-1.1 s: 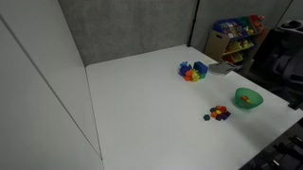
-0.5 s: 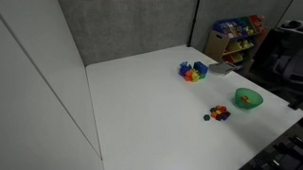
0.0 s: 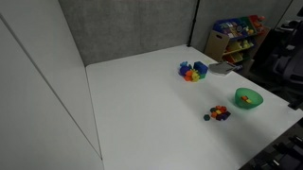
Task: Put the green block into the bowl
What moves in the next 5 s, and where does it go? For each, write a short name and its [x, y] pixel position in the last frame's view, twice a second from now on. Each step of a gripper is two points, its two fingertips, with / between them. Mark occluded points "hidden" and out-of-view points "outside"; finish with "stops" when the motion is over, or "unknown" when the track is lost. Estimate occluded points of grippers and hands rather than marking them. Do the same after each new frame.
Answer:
gripper: [284, 52]/[284, 57] [260, 72]/[254, 77] [243, 90]/[235, 97] [243, 94]/[234, 101] [230, 102]/[222, 109] [218, 107]/[210, 113] [213, 110]/[205, 117] [212, 114]/[204, 121] [211, 113]/[203, 120] [207, 110]/[199, 116] [207, 113]/[200, 119]

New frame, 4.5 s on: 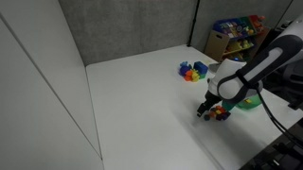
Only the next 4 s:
green block: [206, 118] [206, 118] [206, 118] [205, 116] [209, 109] [226, 97] [244, 94] [249, 99] [253, 103]
gripper: [207, 110]/[199, 116] [207, 114]/[200, 119] [208, 116]/[201, 121] [205, 117]/[203, 119] [207, 108]/[205, 109] [225, 94]/[222, 95] [253, 91]/[250, 92] [263, 90]/[254, 92] [262, 86]/[252, 90]

